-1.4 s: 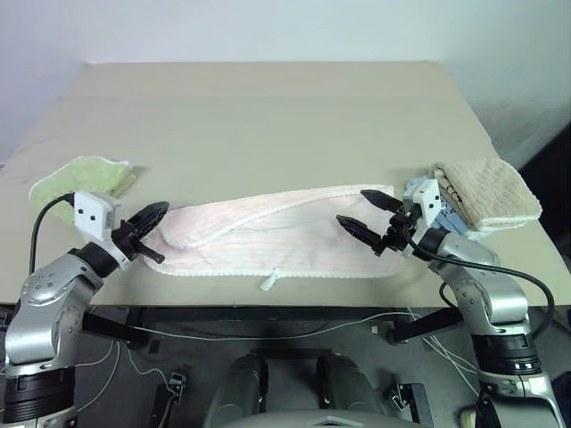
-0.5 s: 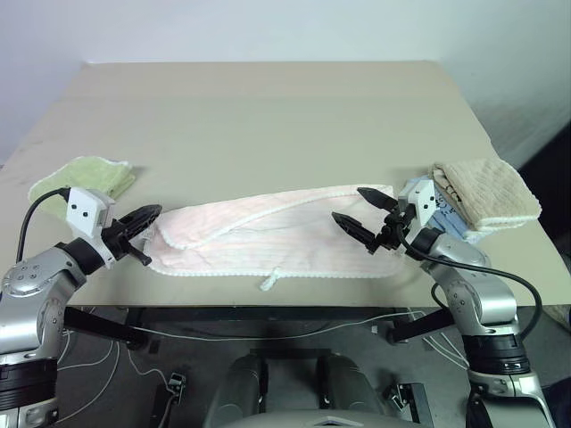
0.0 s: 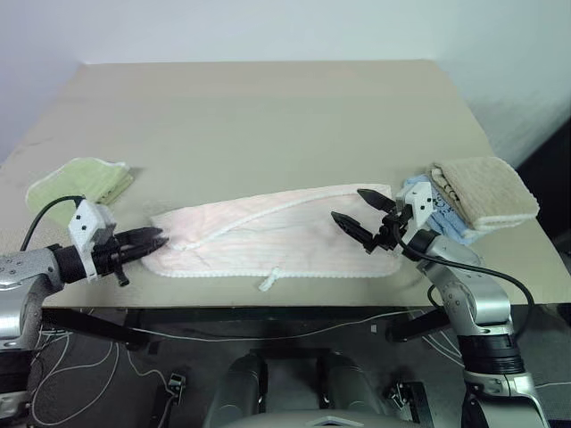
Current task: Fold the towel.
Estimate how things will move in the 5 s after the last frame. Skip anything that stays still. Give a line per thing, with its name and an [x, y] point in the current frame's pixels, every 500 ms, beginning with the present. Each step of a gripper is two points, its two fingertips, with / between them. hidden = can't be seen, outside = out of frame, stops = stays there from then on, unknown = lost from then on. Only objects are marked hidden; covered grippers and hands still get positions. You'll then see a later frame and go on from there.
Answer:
pink towel: [279, 235] [279, 235] [279, 235] [279, 235] [279, 235] [279, 235] [279, 235] [279, 235] [279, 235] [277, 183] [273, 118]
left gripper: [162, 230]/[169, 239] [169, 229]/[174, 243] [176, 229]/[179, 248] [182, 229]/[183, 252] [181, 232]/[181, 243] [177, 224]/[180, 230] [174, 221]/[177, 227] [170, 220]/[175, 226] [173, 222]/[177, 226] [146, 168]/[151, 173] [112, 100]/[118, 105]
right gripper: [357, 190]/[331, 212] [358, 191]/[331, 212] [358, 191]/[332, 212] [359, 192]/[332, 212] [359, 191]/[332, 212] [362, 188]/[335, 212] [374, 177]/[351, 205] [387, 163]/[371, 198] [380, 176]/[373, 192] [402, 130]/[399, 140] [433, 67]/[431, 76]

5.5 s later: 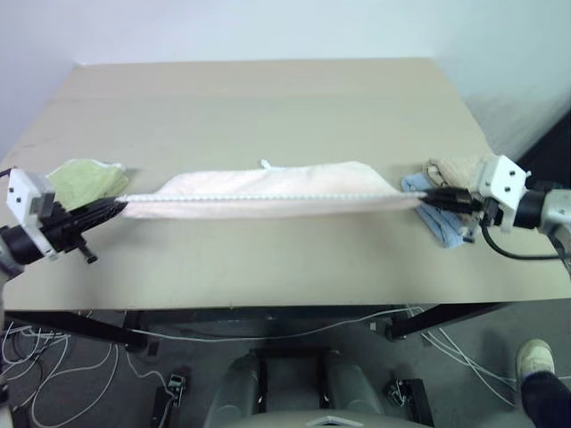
pink towel: [272, 192] [269, 214] [268, 220] [270, 217] [270, 217] [270, 217] [270, 217] [270, 217] [273, 216] [308, 219] [304, 219]
left gripper: [122, 198]/[128, 203] [118, 213]/[124, 218] [135, 203]/[139, 207] [145, 193]/[158, 204] [113, 185]/[148, 202] [142, 168]/[174, 190] [209, 203]/[230, 234] [227, 219]/[244, 253] [231, 220]/[248, 255] stops
right gripper: [422, 192]/[419, 198] [421, 214]/[417, 221] [402, 204]/[399, 210] [391, 184]/[384, 199] [427, 140]/[401, 175] [385, 212]/[366, 222] [371, 230]/[364, 225] [373, 229]/[367, 212] [378, 220]/[375, 213] [409, 211]/[407, 208] [384, 206]/[379, 209]

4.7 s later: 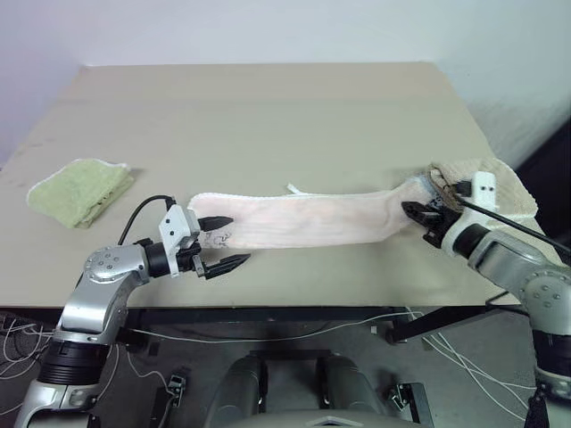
pink towel: [311, 219] [299, 219] [287, 219] [277, 218] [277, 218] [277, 218] [277, 218] [277, 218] [279, 218] [266, 217] [234, 211]
left gripper: [234, 219]/[252, 255] [234, 222]/[253, 257] [234, 224]/[254, 258] [233, 226]/[253, 259] [223, 230]/[245, 261] [212, 236]/[237, 259] [198, 242]/[222, 242] [208, 240]/[212, 232] [203, 230]/[208, 217] [184, 224]/[186, 221] [168, 188]/[171, 187]
right gripper: [404, 207]/[401, 203] [370, 206]/[363, 213] [335, 205]/[325, 222] [312, 200]/[301, 220] [315, 196]/[313, 201] [301, 213]/[299, 219] [308, 202]/[306, 205] [308, 194]/[306, 197] [314, 190]/[312, 193] [321, 195]/[319, 199] [332, 193]/[331, 196]

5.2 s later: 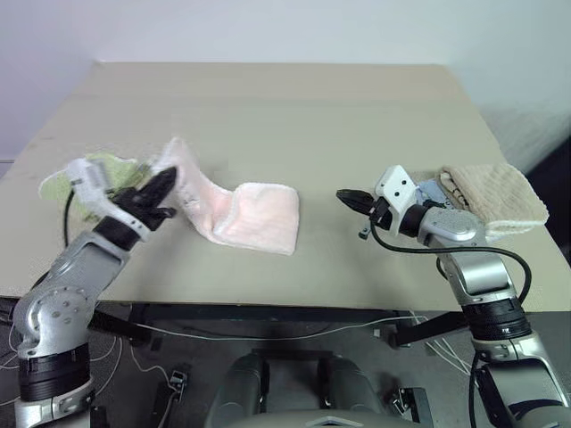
pink towel: [228, 207] [248, 214] [254, 217] [253, 217] [252, 219] [252, 220] [255, 220] [261, 218] [264, 217] [251, 208] [148, 126]
left gripper: [172, 168]/[176, 168] [248, 214]/[252, 216] [268, 221]/[285, 238] [248, 200]/[258, 209] [247, 207]/[252, 212] [214, 207]/[218, 207] [201, 207]/[205, 203] [222, 221]/[227, 213] [235, 227]/[239, 223] [221, 211]/[224, 208] [118, 123]/[120, 119]
right gripper: [338, 191]/[336, 194] [345, 190]/[343, 194] [348, 191]/[346, 194] [305, 184]/[302, 188] [278, 206]/[275, 210] [286, 210]/[283, 214] [294, 202]/[291, 205] [297, 202]/[294, 206] [297, 198]/[295, 202] [310, 163]/[308, 168] [313, 152]/[311, 156]

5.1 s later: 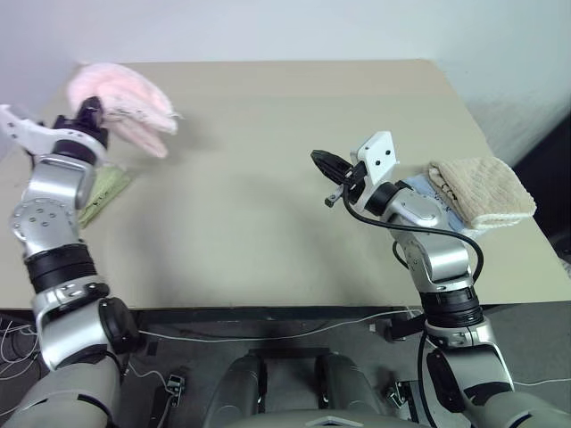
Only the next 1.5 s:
pink towel: [123, 106] [87, 150] [65, 176] [65, 176]
left gripper: [93, 102]/[95, 98] [57, 165]/[57, 158] [57, 202]/[63, 191] [156, 184]/[187, 188]
right gripper: [313, 151]/[310, 155] [312, 160]/[309, 163] [313, 167]/[310, 171] [329, 177]/[327, 181]

